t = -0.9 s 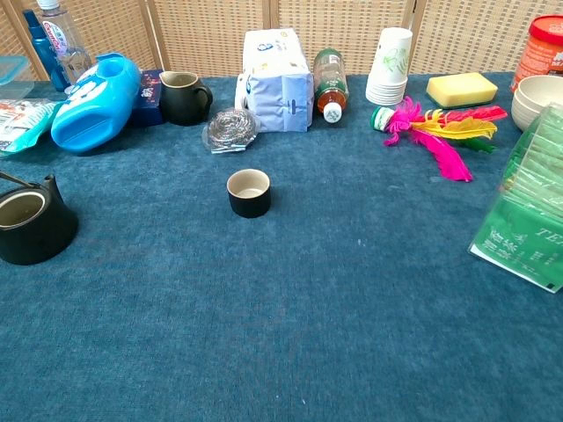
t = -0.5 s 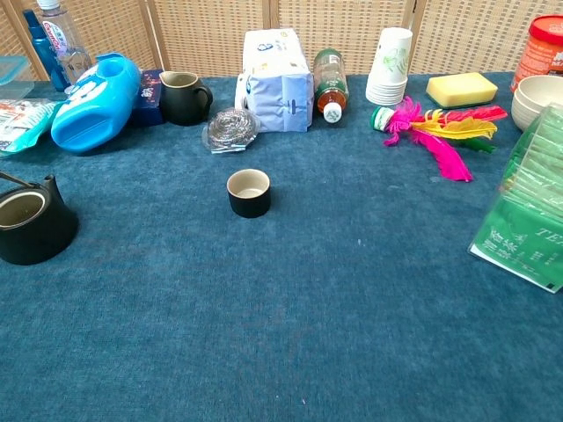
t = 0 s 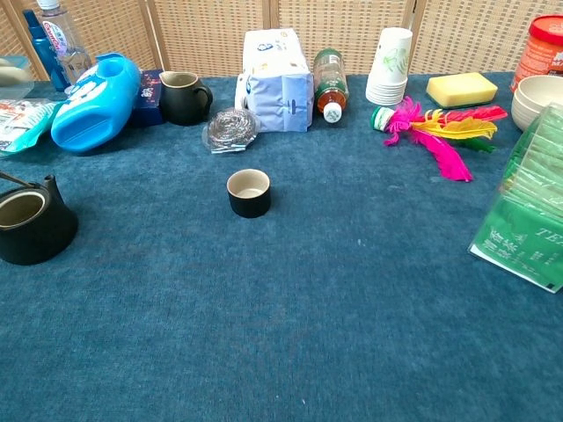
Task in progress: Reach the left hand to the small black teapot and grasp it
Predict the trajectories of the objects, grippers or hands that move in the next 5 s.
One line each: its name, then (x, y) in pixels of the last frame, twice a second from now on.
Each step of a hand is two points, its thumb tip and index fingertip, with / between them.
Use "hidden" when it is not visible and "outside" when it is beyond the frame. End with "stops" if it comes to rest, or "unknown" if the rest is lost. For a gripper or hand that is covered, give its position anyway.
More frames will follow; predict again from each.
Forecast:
small black teapot: (33, 222) (33, 222) (31, 218) (17, 202) (7, 187) (7, 187) (7, 187) (7, 187) (7, 187) (8, 187) (13, 187)
left robot hand: (0, 180)/(31, 77) (62, 243)/(116, 134) (40, 242)/(91, 137) (19, 232)/(66, 131) outside outside outside (0, 140)/(14, 65) (0, 135)/(25, 78) (0, 132)/(15, 109) (0, 132)/(8, 120)

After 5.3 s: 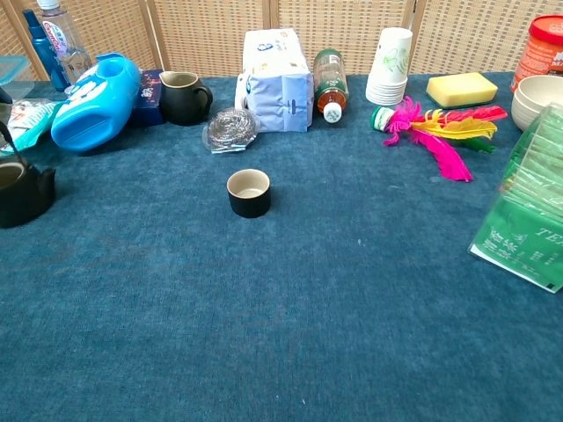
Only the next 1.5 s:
small black teapot: (17, 187) (25, 159) (62, 138) (83, 139)
left robot hand: (0, 132)/(4, 126) (11, 107)/(15, 96) (51, 90)/(58, 73) (84, 87)/(89, 70)

